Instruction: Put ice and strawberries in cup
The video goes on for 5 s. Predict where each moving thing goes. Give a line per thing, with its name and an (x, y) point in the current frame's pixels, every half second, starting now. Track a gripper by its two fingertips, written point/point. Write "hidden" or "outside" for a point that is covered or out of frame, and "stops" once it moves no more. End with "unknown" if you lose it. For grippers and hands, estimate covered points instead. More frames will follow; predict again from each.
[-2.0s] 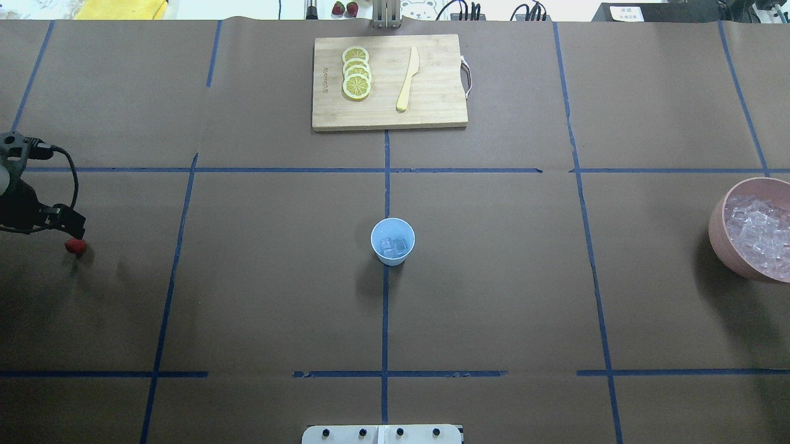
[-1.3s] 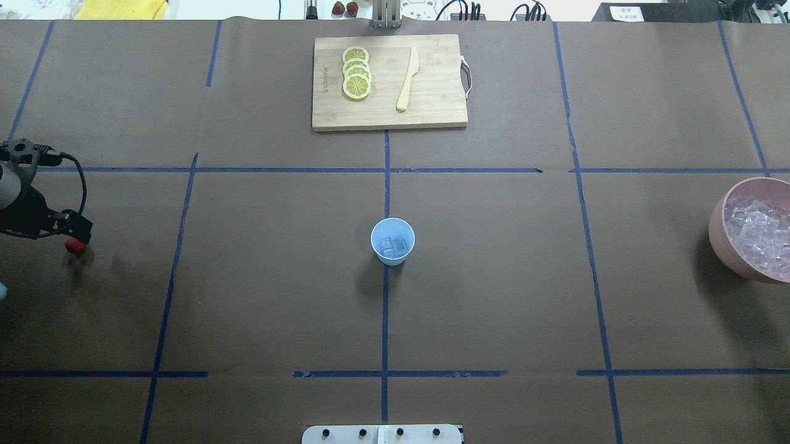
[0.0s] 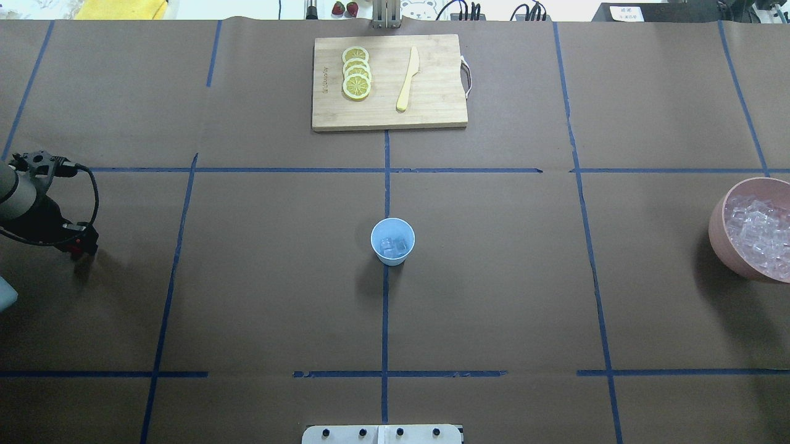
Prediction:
red strawberry: (75, 245) hidden hidden hidden (350, 229) (379, 231) (386, 232) (386, 235) (386, 243) stops
robot's left gripper: (71, 251)/(97, 254) (79, 252)/(94, 254) (105, 234)/(120, 235) (235, 226)/(249, 225) (353, 235)/(369, 230) (379, 238)/(395, 234) (384, 237)/(400, 233) (378, 234)/(402, 228) (359, 216)/(387, 208) (227, 182)/(256, 175) (39, 171)/(66, 174)

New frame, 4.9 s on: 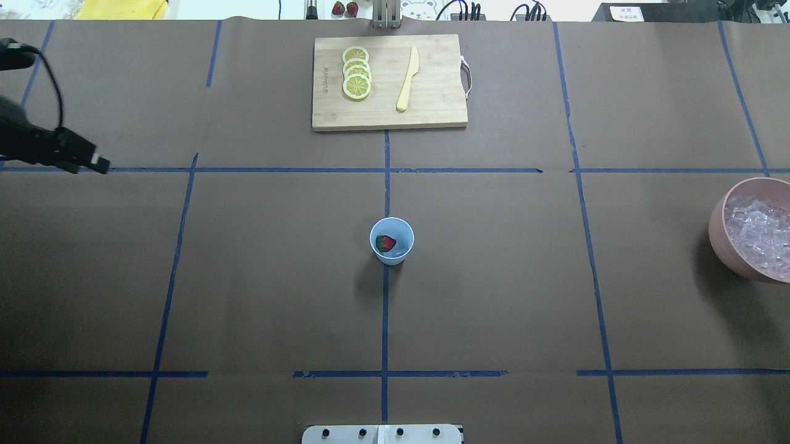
robot's left gripper: (80, 171)/(107, 171) outside outside outside outside outside outside outside stops

